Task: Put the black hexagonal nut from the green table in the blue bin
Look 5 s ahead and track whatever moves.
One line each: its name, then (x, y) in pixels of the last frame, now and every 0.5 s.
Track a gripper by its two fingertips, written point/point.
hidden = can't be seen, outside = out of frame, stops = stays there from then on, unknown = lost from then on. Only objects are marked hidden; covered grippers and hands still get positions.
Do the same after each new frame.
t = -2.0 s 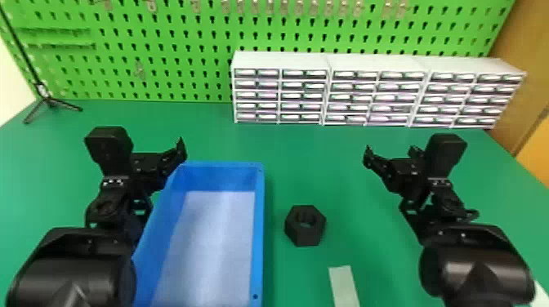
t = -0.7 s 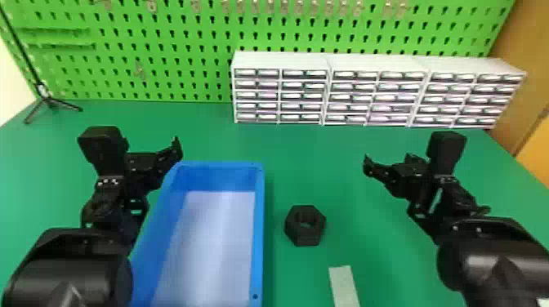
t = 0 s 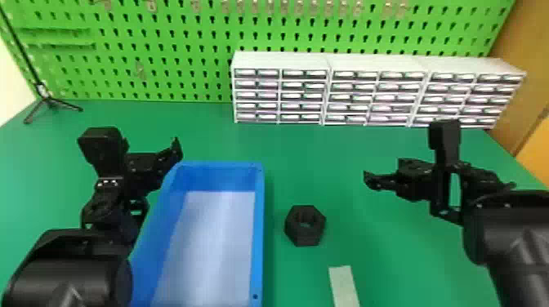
robot's right gripper: (363, 174)/(395, 163) (352, 186)/(378, 163) (351, 212)/(368, 181) (353, 237)/(362, 202) (355, 238)/(364, 202) (353, 241)/(362, 204) (354, 241)/(362, 205) (353, 241)/(362, 205) (346, 240)/(354, 203) (325, 237)/(330, 197) (307, 246)/(310, 205)

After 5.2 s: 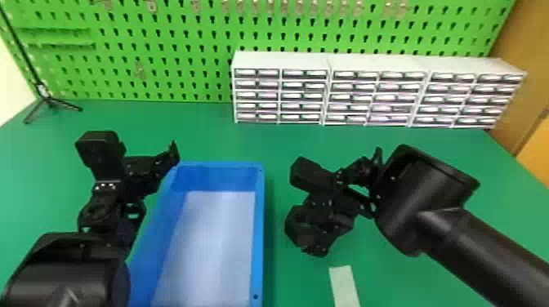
black hexagonal nut: (305, 226) (305, 226) (306, 226) (308, 226) (309, 224) (310, 220) (311, 216) (318, 202) (295, 181) (269, 164) (237, 163)
robot's right gripper: (303, 251)/(305, 209) (303, 264)/(305, 223) (301, 265)/(303, 226) (302, 266)/(304, 227) (298, 252)/(299, 237) (300, 247)/(300, 238) (306, 234)/(307, 226) (311, 219)/(313, 211) (292, 197)/(294, 191) (260, 177)/(262, 170) (227, 181)/(229, 173)

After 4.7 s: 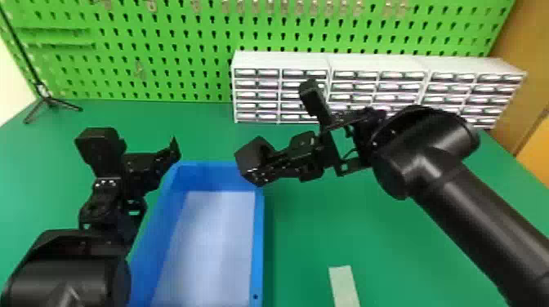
black hexagonal nut: (256, 160) (224, 165) (219, 175) (215, 177) (211, 180) (226, 240) (227, 276) (222, 280) stops
robot's right gripper: (247, 175)/(250, 168) (218, 185)/(220, 176) (214, 198)/(215, 188) (209, 203)/(209, 193) (208, 203)/(208, 193) (210, 212)/(210, 181) (216, 216)/(216, 170) (217, 212)/(218, 166) (226, 190)/(232, 150) (250, 163)/(263, 133) (277, 143)/(300, 123)

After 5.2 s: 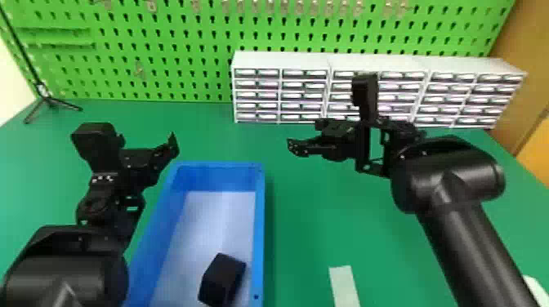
robot's left gripper: (121, 135)/(170, 134) (119, 136)/(168, 134) (122, 136)/(171, 134) (133, 140)/(181, 138) (141, 142)/(187, 142) (146, 143)/(192, 143) (136, 141)/(184, 141) (127, 140)/(176, 141) (128, 140)/(177, 141) (129, 137)/(178, 138) (131, 137)/(180, 138)
robot's right gripper: (286, 140)/(312, 124) (306, 133)/(339, 122) (322, 136)/(360, 128) (341, 143)/(382, 138) (353, 148)/(397, 147) (359, 152)/(403, 153) (365, 153)/(410, 153) (369, 157)/(414, 158) stops

